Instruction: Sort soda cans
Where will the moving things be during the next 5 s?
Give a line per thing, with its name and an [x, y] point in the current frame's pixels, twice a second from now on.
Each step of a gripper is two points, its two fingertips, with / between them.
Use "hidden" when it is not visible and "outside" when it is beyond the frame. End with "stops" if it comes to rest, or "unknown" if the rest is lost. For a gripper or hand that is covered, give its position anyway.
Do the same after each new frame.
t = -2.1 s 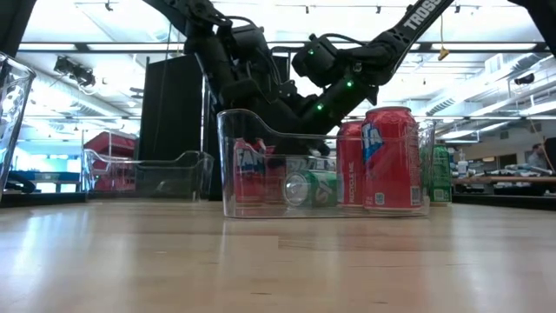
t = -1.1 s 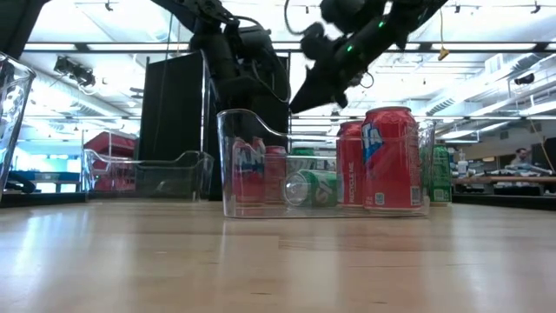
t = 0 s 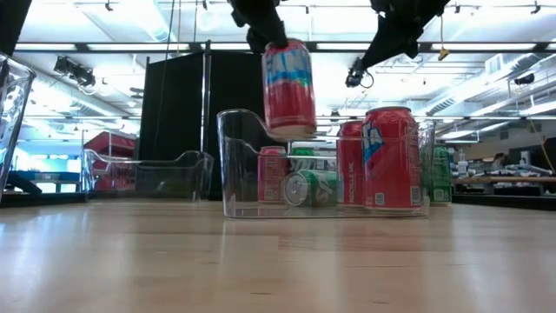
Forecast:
red Fanta can: [289, 90] [318, 122] [330, 153] [336, 159] stops
robot's left gripper: [290, 64]/[286, 48] [316, 84]/[314, 69] [329, 120]/[329, 111] [331, 125]/[331, 110] [323, 97]/[323, 78] [274, 77]/[274, 72] [250, 104]/[250, 104] [251, 120]/[253, 117] [264, 123]/[273, 119] [263, 140]/[273, 136] [265, 148]/[274, 143]
robot's right gripper: [361, 64]/[361, 66] [356, 66]/[357, 67] [355, 64]/[356, 65] [354, 63]/[355, 65] [354, 63]/[355, 65] [346, 75]/[346, 75] [342, 100]/[342, 100] stops

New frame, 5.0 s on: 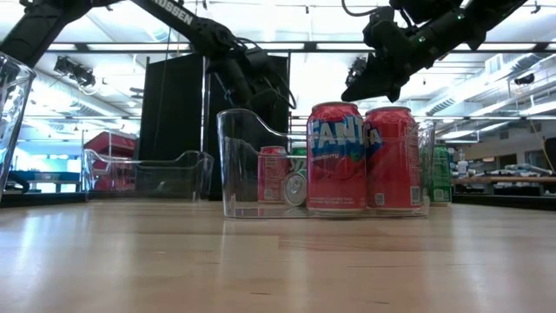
red Fanta can: [273, 175] [276, 175] [282, 176] [284, 176] [285, 176] [286, 176] [286, 176] [284, 161] [280, 137] [294, 97] [301, 116]
green Sprite can: [302, 176] [305, 176] [312, 176] [313, 176] [315, 176] [315, 176] [315, 176] [315, 176] [315, 176] [315, 176] hidden
robot's left gripper: [265, 148]/[274, 143] [270, 156]/[279, 151] [272, 155]/[276, 153] [270, 146]/[271, 146] [268, 126]/[268, 126] [255, 92]/[255, 92] [237, 92]/[237, 92] [235, 97]/[235, 96] [237, 94]/[237, 94] stops
robot's right gripper: [341, 98]/[342, 99] [341, 98]/[342, 99] [342, 98]/[342, 99] [340, 95]/[340, 96] [315, 79]/[316, 81] [285, 112]/[293, 116] [271, 141]/[284, 143] [274, 155]/[285, 158] [271, 126]/[279, 129] [282, 64]/[293, 74] [288, 82]/[299, 91]

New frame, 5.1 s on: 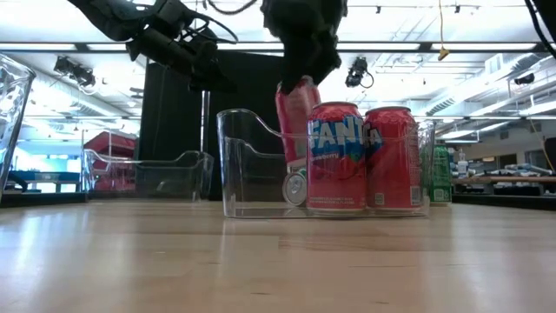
red Fanta can: [301, 123] [309, 144] [316, 164] [316, 164] [316, 164] [316, 164] [316, 164] [316, 164] [316, 164] [282, 167] [275, 183]
robot's left gripper: [238, 91]/[238, 91] [238, 92]/[238, 92] [237, 93]/[237, 93] [237, 93]/[237, 93] [234, 94]/[234, 94] [230, 93]/[230, 93] [225, 101]/[225, 101] [222, 114]/[222, 114] [220, 122]/[220, 122] stops
robot's right gripper: [286, 93]/[298, 101] [293, 139]/[305, 141] [292, 135]/[307, 139] [307, 90]/[313, 91] [317, 129]/[316, 129] [327, 162]/[323, 162] [333, 163]/[333, 163] [325, 161]/[322, 161] [315, 179]/[303, 180] [299, 167]/[299, 169] [303, 173]/[301, 175]

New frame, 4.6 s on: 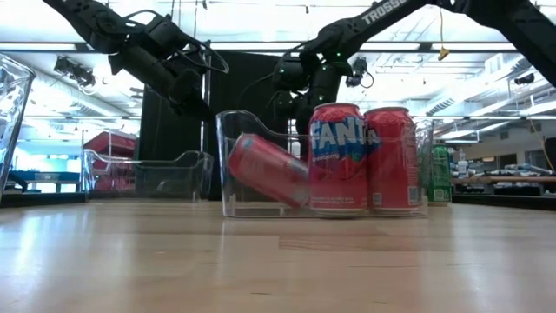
red Fanta can: [338, 160] [338, 160] [338, 160] [338, 160] [338, 160] [338, 160] [338, 160] [341, 160] [354, 160] [367, 160] [381, 160]
red Fanta can: [272, 171] [275, 186] [275, 186] [275, 186] [275, 186] [275, 186] [275, 186] [278, 186] [293, 186] [308, 187] [324, 187]
red Fanta can: hidden [336, 165] [335, 166] [334, 166] [335, 167] [335, 168] [336, 168] [340, 169] [352, 169] [365, 169] [375, 169]
red Fanta can: [389, 161] [388, 161] [388, 161] [388, 161] [388, 161] [388, 161] [388, 161] [391, 161] [407, 161] [423, 161] [440, 161]
clear plastic bin: [324, 171] [324, 171] [324, 171] [324, 171] [324, 171] [324, 171] [324, 171] [327, 171] [342, 172] [358, 173] [375, 173]
robot's right gripper: [301, 168]/[301, 171] [303, 177]/[300, 178] [297, 178]/[294, 178] [289, 135]/[289, 136] [310, 116]/[310, 116] [334, 122]/[334, 122] [315, 112]/[315, 112] [321, 129]/[321, 129] [368, 129]/[368, 129] [368, 107]/[368, 107] [365, 132]/[365, 132]

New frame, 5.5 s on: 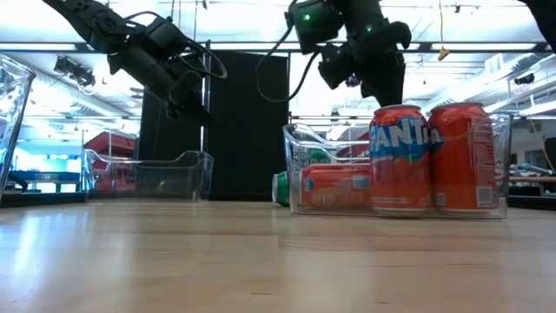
red Fanta can: [400, 160] [400, 160] [400, 160] [400, 160] [390, 160] [383, 160] [375, 160] [365, 160] [349, 161] stops
red Fanta can: [344, 187] [344, 187] [344, 187] [344, 187] [334, 187] [327, 187] [321, 187] [313, 187] [298, 187] stops
red Fanta can: [463, 160] [463, 160] [463, 160] [463, 160] [451, 160] [443, 160] [436, 160] [426, 160] [408, 160] stops
clear plastic bin: [398, 173] [398, 173] [398, 173] [398, 173] [386, 173] [379, 173] [371, 173] [361, 173] [344, 173] stops
robot's left gripper: [216, 127]/[216, 126] [226, 112]/[226, 112] [277, 75]/[277, 75] [364, 99]/[364, 99] [380, 124]/[380, 124] [376, 120]/[376, 120] [377, 125]/[377, 125] [396, 114]/[396, 114] [406, 112]/[406, 112] [373, 91]/[373, 91] [270, 143]/[270, 143]
robot's right gripper: [397, 122]/[397, 122] [417, 85]/[417, 85] [477, 110]/[477, 110] [484, 158]/[484, 158] [470, 159]/[470, 159] [461, 158]/[461, 158] [453, 158]/[453, 158] [443, 158]/[443, 158] [429, 151]/[429, 151] [430, 150]/[430, 150] [431, 147]/[431, 147]

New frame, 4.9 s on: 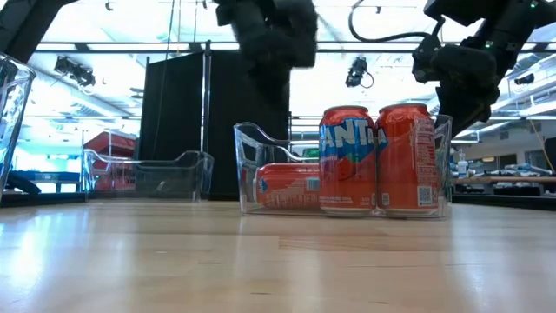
red Fanta can: [347, 161] [346, 161] [345, 161] [344, 161] [347, 161] [351, 162] [349, 162] [343, 161] [341, 161] [339, 161] [336, 161]
red Fanta can: [297, 187] [306, 187] [315, 186] [323, 186] [328, 182] [333, 178] [339, 168] [344, 165] hidden hidden hidden
red Fanta can: [407, 160] [405, 160] [404, 160] [403, 160] [406, 160] [409, 161] [407, 161] [401, 161] [399, 161] [396, 160] [394, 160]
clear plastic bin: [343, 173] [342, 173] [341, 173] [340, 173] [344, 173] [347, 173] [345, 173] [340, 173] [337, 173] [334, 173] [331, 173]
robot's left gripper: [284, 129]/[284, 129] [276, 161]/[276, 161] [310, 147]/[310, 147] [269, 165]/[269, 165] [286, 170]/[286, 170] [297, 153]/[297, 153] [323, 127]/[323, 127] [347, 124]/[347, 124] [363, 123]/[363, 123] [363, 106]/[363, 106] [334, 91]/[334, 91]
robot's right gripper: [432, 147]/[432, 147] [430, 147]/[430, 147] [430, 147]/[430, 147] [427, 145]/[427, 145] [428, 149]/[428, 149] [430, 154]/[430, 154] [429, 153]/[429, 153] [427, 152]/[427, 152] [426, 151]/[426, 151] [422, 127]/[422, 129] [401, 101]/[402, 105]

